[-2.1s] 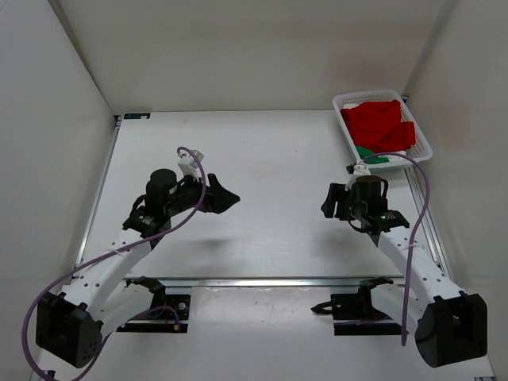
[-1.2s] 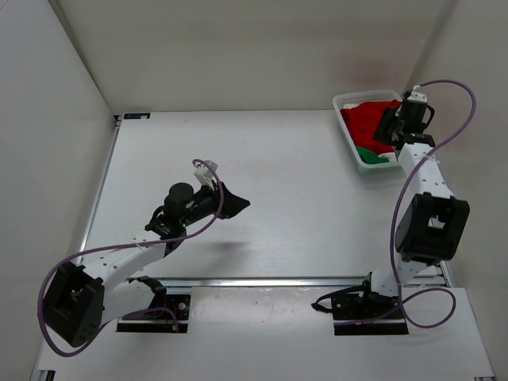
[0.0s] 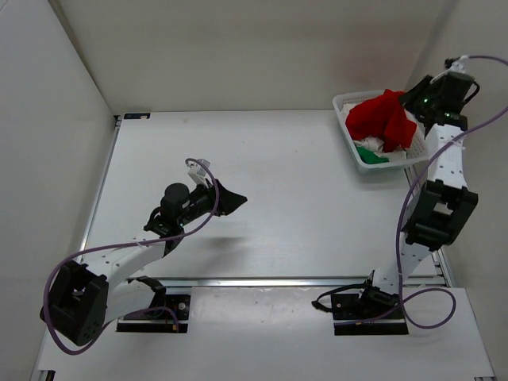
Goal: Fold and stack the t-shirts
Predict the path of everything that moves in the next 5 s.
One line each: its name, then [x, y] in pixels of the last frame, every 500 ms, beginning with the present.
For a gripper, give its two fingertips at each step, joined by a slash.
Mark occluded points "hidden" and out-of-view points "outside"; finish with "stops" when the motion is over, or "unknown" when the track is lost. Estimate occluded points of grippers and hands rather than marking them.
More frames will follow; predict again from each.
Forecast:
red t-shirt: [383, 121] [323, 151] [280, 182] [275, 214] [274, 224] [274, 224] [274, 224] [274, 224] [273, 224] [265, 216] [244, 196]
robot's left gripper: [240, 197]/[246, 198] [233, 196]/[239, 196] [214, 193]/[220, 190] [241, 213]/[249, 213] [254, 228]/[266, 230] [269, 228]/[269, 228] [256, 177]/[257, 177] [235, 193]/[246, 196] [242, 214]/[242, 214] [234, 178]/[234, 178] [227, 79]/[230, 79]
robot's right gripper: [399, 96]/[401, 97] [357, 10]/[360, 9] [315, 154]/[317, 155] [326, 163]/[337, 166] [315, 222]/[327, 226] [317, 232]/[319, 233] [329, 227]/[330, 228] [327, 228]/[328, 229] [324, 229]/[326, 230] [321, 221]/[323, 221] [321, 216]/[323, 216]

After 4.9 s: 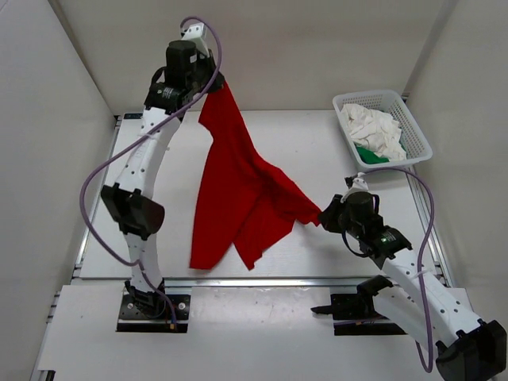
red t-shirt: [242, 194] [248, 202] [248, 202] [249, 198] [250, 187] [250, 180] [250, 179] [250, 179] [253, 175] [258, 170] [303, 194]
robot's left gripper: [224, 79]/[224, 79] [219, 187]/[229, 187] [207, 229]/[220, 228] [216, 224]/[221, 225] [206, 179]/[206, 179] [202, 183]/[212, 181] [186, 189]/[191, 185] [195, 178]/[195, 177] [193, 168]/[193, 168] [167, 106]/[167, 106] [169, 110]/[169, 110]
robot's right gripper: [319, 216]/[321, 216] [326, 214]/[328, 214] [321, 215]/[323, 215] [322, 213]/[324, 214] [321, 215]/[323, 215] [319, 221]/[321, 222] [319, 221]/[320, 222] [317, 223]/[319, 223] [320, 218]/[321, 219] [337, 143]/[340, 143] [339, 108]/[342, 109]

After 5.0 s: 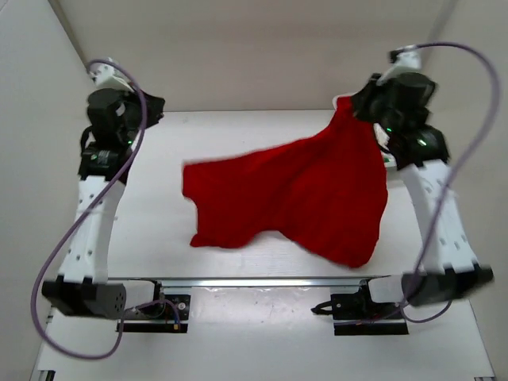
red t-shirt: [304, 194] [298, 191] [288, 201] [287, 203] [287, 203] [270, 186] [266, 172] [263, 102] [265, 121] [259, 166] [255, 174]
robot's left gripper: [163, 99]/[163, 99] [211, 159]/[215, 158] [216, 204]/[225, 204] [212, 222]/[222, 222] [226, 218]/[226, 218] [198, 147]/[198, 147] [195, 151]/[195, 151] [162, 50]/[162, 50] [164, 131]/[164, 131] [170, 203]/[170, 203] [168, 210]/[168, 210]
robot's right gripper: [350, 98]/[353, 99] [320, 101]/[323, 101] [331, 138]/[334, 139] [326, 152]/[328, 152] [324, 156]/[326, 156] [316, 158]/[318, 157] [308, 122]/[310, 122] [341, 27]/[344, 28] [327, 140]/[329, 140] [321, 227]/[323, 228] [318, 235]/[320, 235]

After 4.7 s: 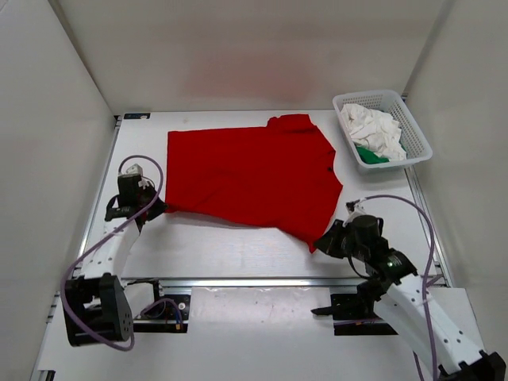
red t-shirt: [256, 176] [255, 173] [254, 169] [253, 167] [253, 167] [253, 167] [254, 166] [255, 170] [257, 184] stops
robot's left gripper: [166, 206]/[166, 206] [169, 208]/[169, 208] [169, 187]/[169, 187] [167, 187]/[167, 187] [161, 199]/[166, 193] [169, 205]/[170, 204] [168, 201]/[168, 201] [165, 198]/[165, 198] [160, 227]/[163, 224] [199, 200]/[202, 199] [216, 217]/[218, 217]
robot's right gripper: [313, 244]/[315, 244] [328, 216]/[330, 217] [319, 174]/[321, 174] [315, 165]/[317, 166] [312, 158]/[318, 161] [332, 204]/[339, 208] [335, 204]/[341, 208] [340, 204]/[342, 206] [344, 231]/[348, 234] [315, 217]/[316, 217] [296, 214]/[305, 216]

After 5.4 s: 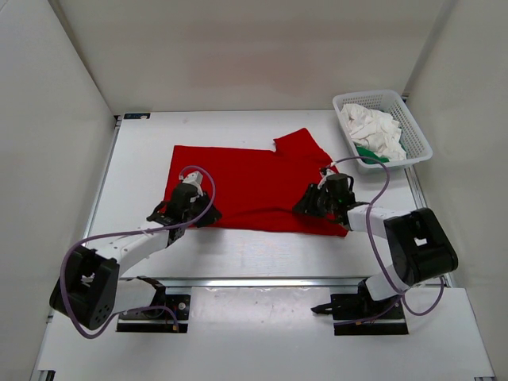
robot's left gripper: [218, 215]/[221, 215] [218, 218]/[220, 218] [217, 218]/[220, 218] [218, 218]/[220, 217] [217, 217]/[220, 217] [218, 217]/[220, 216] [217, 216]/[220, 215] [228, 220]/[231, 219] stops
robot's right gripper: [293, 208]/[298, 210] [283, 179]/[287, 181] [290, 195]/[297, 197] [292, 211]/[301, 214] [290, 206]/[292, 206] [281, 190]/[283, 191] [277, 181]/[282, 183] [278, 189]/[284, 190] [274, 185]/[279, 186] [270, 184]/[273, 184] [271, 183]/[284, 185]

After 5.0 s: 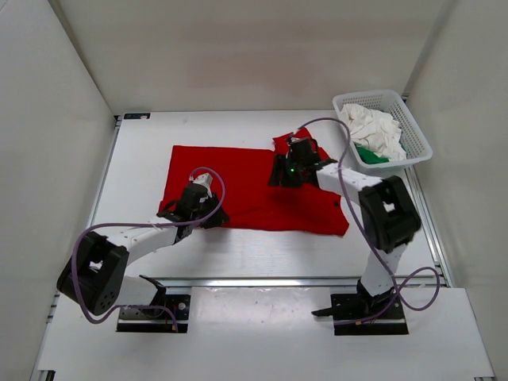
red t-shirt: [256, 187] [256, 187] [254, 196] [252, 205] stops
robot's left gripper: [226, 218]/[228, 218] [226, 219]/[228, 218] [218, 236]/[220, 235] [207, 181]/[210, 179] [168, 168]/[174, 164] [162, 166]/[169, 162] [167, 161]/[173, 159] [167, 164]/[171, 163] [169, 165]/[169, 165] [176, 170]/[176, 170] [178, 169]/[178, 169]
robot's right gripper: [269, 184]/[282, 185] [299, 219]/[301, 220] [299, 234]/[301, 234] [298, 207]/[301, 208] [285, 211]/[288, 211] [282, 216]/[285, 216] [282, 213]/[284, 213] [286, 204]/[289, 205] [291, 181]/[296, 182] [303, 150]/[312, 152] [299, 139]/[307, 141]

